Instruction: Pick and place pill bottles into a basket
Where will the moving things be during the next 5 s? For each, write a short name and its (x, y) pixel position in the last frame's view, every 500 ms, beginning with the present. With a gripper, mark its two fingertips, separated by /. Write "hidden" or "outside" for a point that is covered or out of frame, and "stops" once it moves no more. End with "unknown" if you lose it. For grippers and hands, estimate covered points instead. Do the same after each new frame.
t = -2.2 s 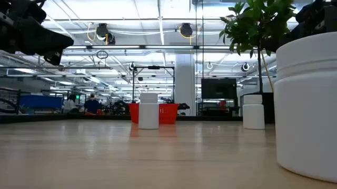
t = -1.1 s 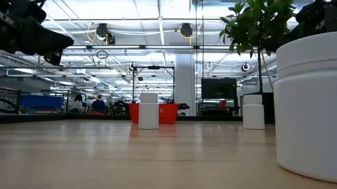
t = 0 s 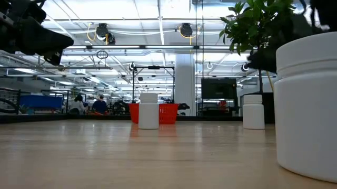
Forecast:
white pill bottle: (254, 112) (254, 112) (254, 112) (254, 112) (254, 112) (245, 105) (222, 92) (192, 84) (163, 76) (162, 95) (164, 106)
robot's right gripper: (244, 49)/(243, 56) (230, 58)/(231, 64) (246, 77)/(246, 83) (250, 91)/(251, 94) (251, 98)/(252, 99) (249, 97)/(250, 97) (217, 59)/(218, 63) (179, 64)/(182, 66) (161, 67)/(166, 68) (161, 88)/(166, 89) (163, 96)/(168, 97)

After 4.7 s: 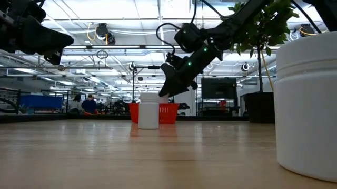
white pill bottle: (162, 103) (165, 108) (166, 109) (167, 110) stops
robot's right gripper: (162, 94)/(167, 94) (165, 98)/(170, 98) (165, 97)/(170, 99) (166, 99)/(171, 100) (165, 99)/(171, 100) (161, 94)/(169, 95) (167, 79)/(171, 80) (183, 32)/(181, 41) outside/(207, 17) outside outside/(283, 20)

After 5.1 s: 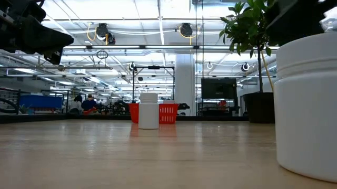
white pill bottle: (322, 107) (322, 107) (322, 107) (322, 107) (320, 107) (284, 108) (205, 62) (166, 72) (165, 81) (163, 93) (163, 101)
robot's right gripper: outside/(271, 37) outside/(266, 49) outside/(268, 75) outside/(272, 74) outside/(279, 74) (293, 59)/(254, 76) (202, 35)/(195, 46) (163, 59)/(167, 60) (161, 65)/(166, 66) (159, 81)/(164, 82) (160, 91)/(165, 91)

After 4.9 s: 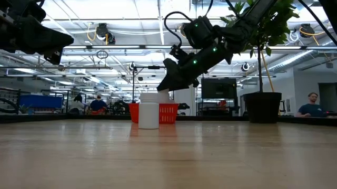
white pill bottle: (163, 99) (164, 110) stops
robot's right gripper: (159, 88)/(165, 89) (161, 101)/(167, 101) (160, 101)/(167, 101) (156, 90)/(164, 91) (146, 78)/(150, 80) (145, 79)/(150, 83) (148, 81)/(153, 86) (144, 90)/(150, 94) (147, 99)/(154, 101) (143, 96)/(149, 98) (145, 97)/(148, 98)

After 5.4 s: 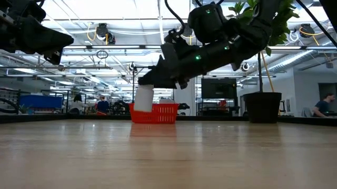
white pill bottle: (168, 111) (168, 111) (167, 111) (165, 111) (162, 111) stops
white pill bottle: (165, 111) (165, 111) (163, 111) (161, 110) stops
white pill bottle: (144, 96) (143, 84) (141, 85) (139, 95) (137, 106) (136, 107) (138, 114) stops
red plastic basket: (154, 113) (154, 113) (152, 113) (149, 113) (146, 113) stops
robot's right gripper: (141, 82)/(145, 84) (136, 70)/(141, 72) (144, 77)/(149, 79) (140, 92)/(144, 94) (134, 97)/(139, 98) (133, 96)/(139, 98) (132, 94)/(141, 96) (133, 81)/(141, 82) (157, 73)/(162, 74) (198, 35)/(198, 36) (236, 28)/(236, 28)

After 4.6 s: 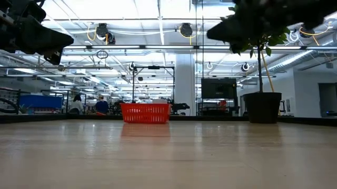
white pill bottle: (162, 111) (162, 111) (162, 111) (162, 111) (162, 111) (162, 111) (162, 111) (161, 111) (156, 111) (153, 111) (153, 111)
white pill bottle: (158, 111) (158, 111) (158, 111) (158, 111) (158, 111) (158, 111) (158, 111) (158, 110) (152, 110) (148, 110) (148, 110)
white pill bottle: (138, 116) (138, 116) (138, 116) (138, 116) (138, 116) (138, 116) (138, 116) (137, 116) (133, 116) (130, 116) (129, 115)
red plastic basket: (146, 113) (146, 113) (146, 113) (146, 113) (146, 113) (146, 113) (146, 113) (145, 113) (141, 113) (138, 113) (137, 113)
robot's left gripper: (72, 40)/(70, 38) (72, 38)/(71, 37) (82, 26)/(82, 24) (102, 7)/(102, 5) (125, 58)/(126, 58) (140, 88)/(148, 84) (136, 100)/(148, 96) (128, 104)/(141, 101) (125, 115)/(138, 114) (123, 120)/(136, 120) (125, 117)/(133, 116)
robot's right gripper: (207, 31)/(207, 32) (240, 30)/(240, 30) (251, 23)/(251, 24) (251, 25)/(251, 25) stops

